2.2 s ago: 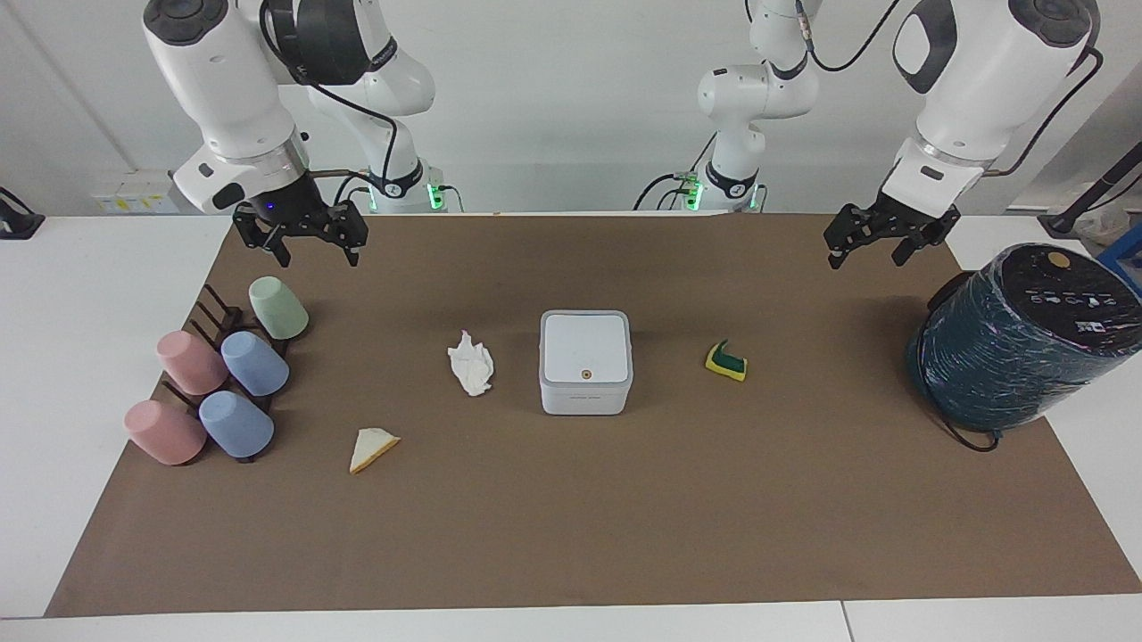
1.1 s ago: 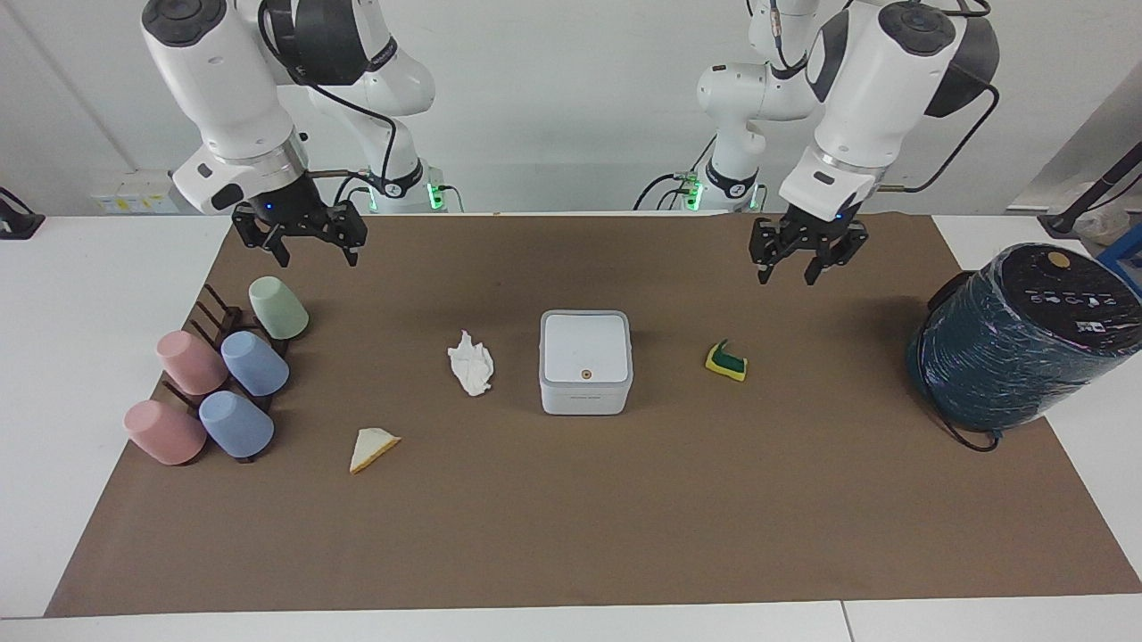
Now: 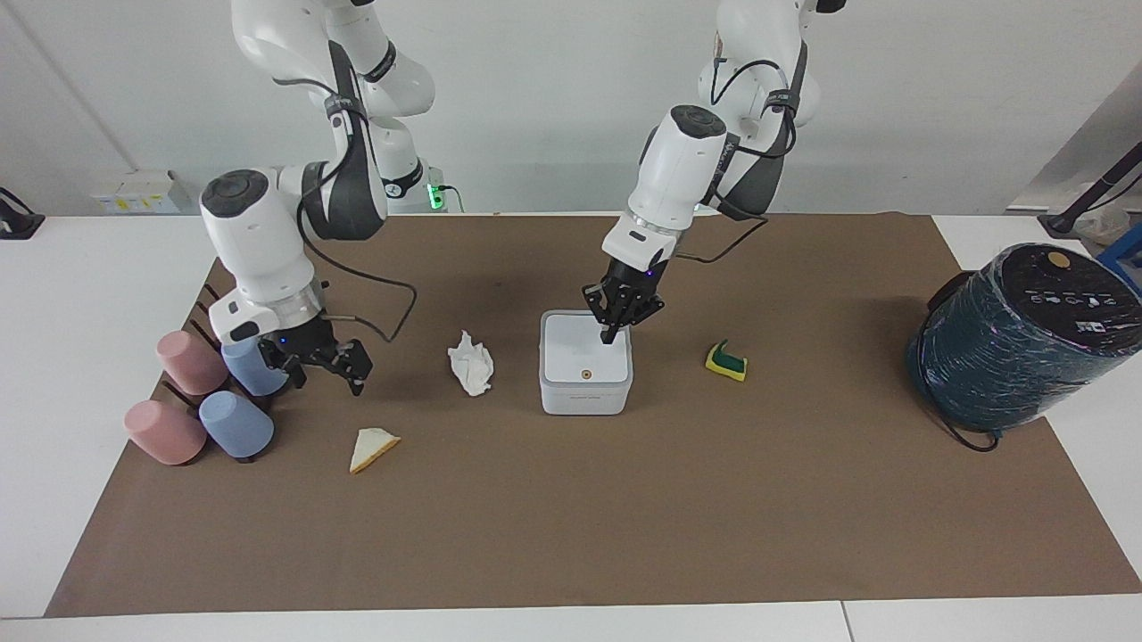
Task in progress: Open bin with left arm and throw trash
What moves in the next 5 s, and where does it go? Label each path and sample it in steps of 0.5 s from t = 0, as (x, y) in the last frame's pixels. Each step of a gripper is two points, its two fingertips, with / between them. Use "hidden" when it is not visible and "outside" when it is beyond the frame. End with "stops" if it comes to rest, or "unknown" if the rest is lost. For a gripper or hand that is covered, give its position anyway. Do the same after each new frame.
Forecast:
triangular bread slice: (371, 448) (371, 448) (371, 448) (375, 445) (380, 433) (442, 406) (533, 372) (579, 363) (596, 371) stops
green and yellow sponge: (726, 362) (726, 362) (726, 362) (726, 362) (726, 362) (726, 362) (726, 362) (726, 365) (724, 369) (646, 355) (598, 350)
robot's left gripper: (605, 342)/(606, 342) (587, 363)/(588, 364) (598, 352)/(603, 352) (679, 352)/(700, 349) (699, 354)/(744, 346) (717, 354)/(758, 345) (711, 363)/(749, 356) (710, 367)/(724, 365) (711, 366)/(714, 366) (629, 352)/(632, 351) (577, 340)/(601, 341)
robot's right gripper: (304, 386)/(357, 393) (321, 449)/(370, 456) (335, 473)/(372, 478) (370, 478)/(375, 478) (374, 467)/(378, 467) (413, 448)/(418, 449) (524, 408)/(528, 409) (565, 378)/(576, 380) (537, 373)/(587, 381) (474, 378)/(525, 388) (430, 375)/(481, 376)

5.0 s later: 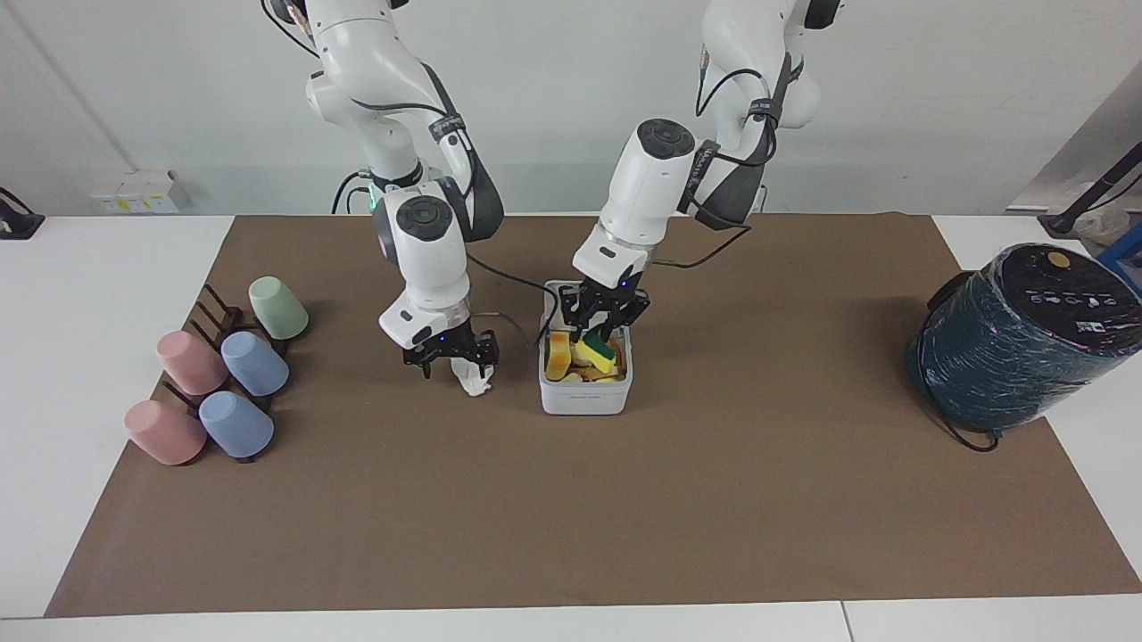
crumpled white tissue: (471, 364) (470, 369) (470, 378) (504, 377) (554, 366) (591, 358) (604, 354) stops
robot's left gripper: (576, 340)/(601, 340) (570, 330)/(622, 330) (686, 323)/(743, 320) (813, 276)/(878, 281) (838, 255)/(900, 262) (837, 263)/(901, 271) (837, 268)/(902, 275) (828, 277)/(892, 284) stops
robot's right gripper: (430, 376)/(481, 376) (435, 383)/(482, 382) (457, 391)/(468, 391) (499, 388)/(501, 388) (543, 380)/(545, 380) (586, 367)/(588, 367) (590, 359)/(611, 359) (570, 355)/(621, 356) (551, 351)/(602, 353) (488, 340)/(541, 348) (378, 303)/(434, 310)

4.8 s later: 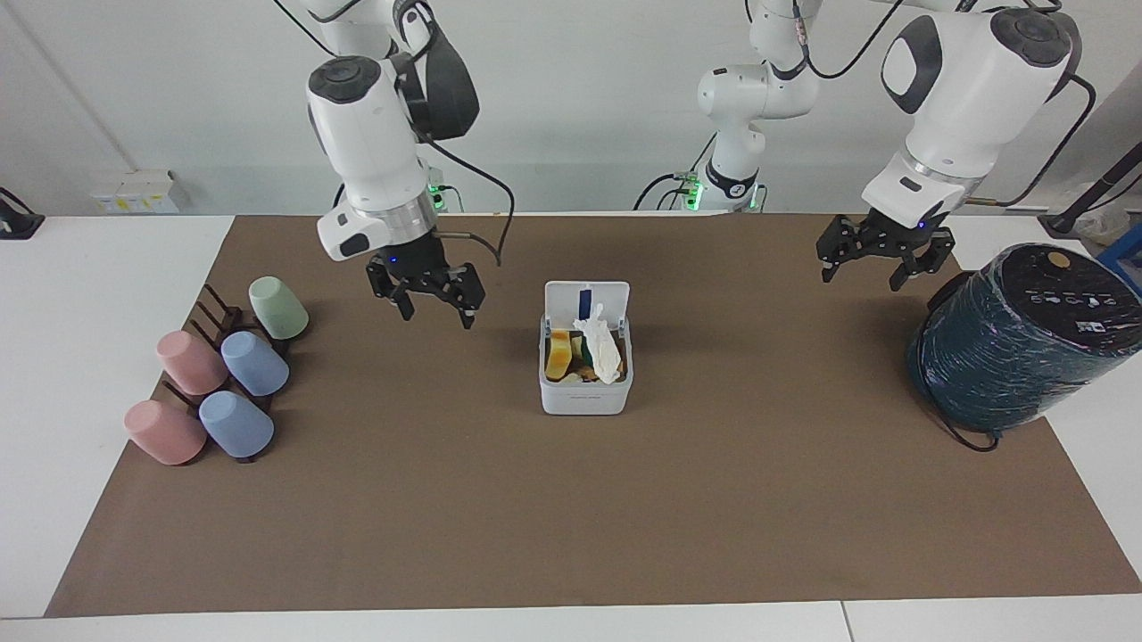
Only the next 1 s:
robot's right gripper: (415, 318)/(470, 326) (321, 295)/(379, 302) (300, 277)/(361, 282)

